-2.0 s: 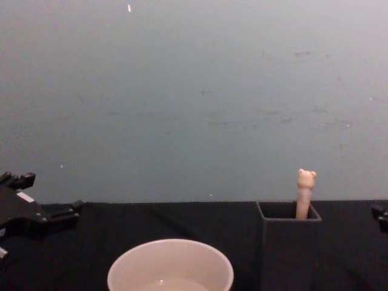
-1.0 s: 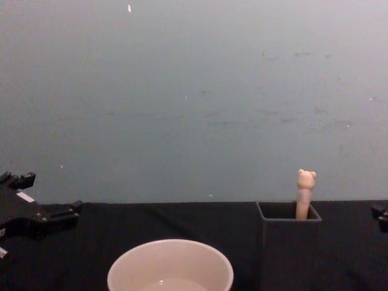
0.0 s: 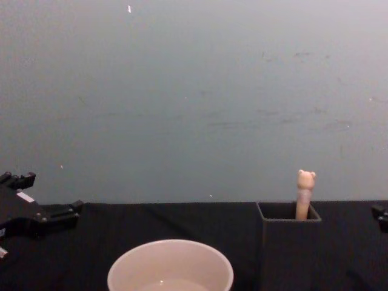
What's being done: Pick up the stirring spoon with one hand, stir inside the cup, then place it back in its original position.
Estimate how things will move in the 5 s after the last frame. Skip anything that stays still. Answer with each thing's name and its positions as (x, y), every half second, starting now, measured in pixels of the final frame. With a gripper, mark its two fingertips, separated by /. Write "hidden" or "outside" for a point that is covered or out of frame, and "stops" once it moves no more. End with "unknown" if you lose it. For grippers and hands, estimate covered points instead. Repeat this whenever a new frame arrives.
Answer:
spoon with bear-shaped handle: (299, 233) (299, 233) (299, 233) (299, 233) (299, 233) (299, 233) (299, 233) (299, 233) (299, 233) (296, 227) (291, 197)
robot's right gripper: (379, 211)/outside (379, 211)/outside (372, 202)/outside (350, 187)/(387, 168) (319, 192)/(348, 178) (288, 193)/(316, 179) (281, 192)/(309, 177) (283, 190)/(306, 178) (291, 186)/(301, 181) (293, 185)/(299, 182) (289, 145)/(296, 142)

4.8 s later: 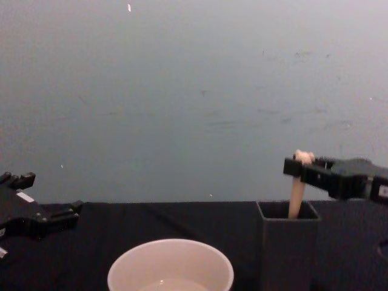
spoon with bear-shaped handle: (292, 218) (289, 166) (286, 115) (232, 121) (191, 154) (176, 192) (173, 221) (178, 231) (191, 230) (188, 245) (173, 250)
robot's right gripper: (290, 167)/(296, 164) (293, 104)/(299, 101) (289, 59)/(295, 56) (230, 64)/(235, 60) (184, 96)/(190, 92) (168, 136)/(174, 130) (165, 169)/(171, 161) (168, 180)/(174, 172) (181, 178)/(187, 171) (194, 184)/(200, 176) (159, 198)/(165, 189)

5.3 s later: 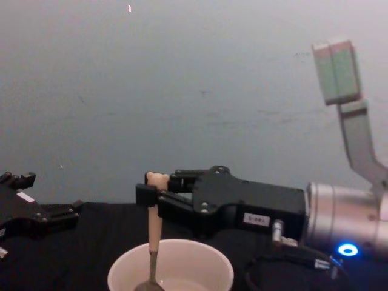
spoon with bear-shaped handle: (154, 246) (169, 237) (189, 235) (194, 238) (183, 237) (172, 237) (181, 240) (194, 250) (187, 260) (166, 247) (175, 238)
robot's right gripper: (142, 192)/(149, 183) (157, 186)/(164, 178) (181, 181)/(187, 173) (189, 188)/(195, 180) (155, 199)/(162, 190) (146, 187)/(152, 180) (172, 183)/(179, 176) (191, 197)/(197, 189) (174, 209)/(180, 201) (149, 193)/(156, 185) (165, 187)/(172, 180)

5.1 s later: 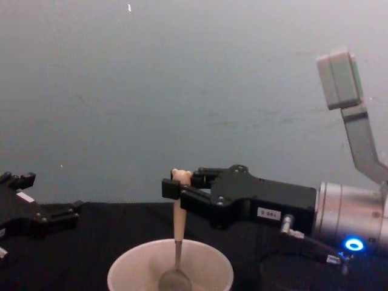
spoon with bear-shaped handle: (178, 237) (185, 250) (187, 261) (160, 255) (174, 232) (187, 195) (201, 158) (228, 126) (271, 116) (288, 136) (293, 163)
robot's right gripper: (168, 186)/(174, 179) (190, 196)/(196, 189) (177, 209)/(184, 200) (147, 200)/(154, 192) (166, 185)/(173, 178) (174, 168)/(181, 161) (183, 107)/(190, 100) (226, 66)/(232, 59) (274, 60)/(280, 54) (289, 83)/(294, 77) (293, 108)/(298, 102)

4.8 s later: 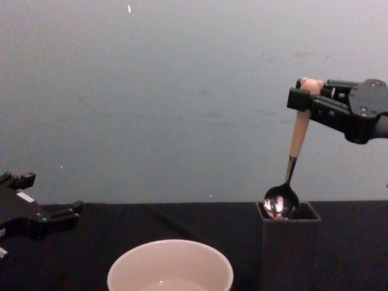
spoon with bear-shaped handle: (294, 150) (292, 189) (289, 214) (288, 229) (289, 235) (291, 234) (293, 234) (295, 233) stops
robot's right gripper: (293, 96)/(299, 90) (288, 136)/(294, 130) (283, 163)/(289, 158) (282, 183)/(288, 177) (282, 188)/(288, 183) (276, 189)/(289, 177) (271, 195)/(295, 172) (269, 185)/(295, 161) (296, 111)/(330, 95) (324, 164)/(365, 154) (318, 205)/(358, 194)

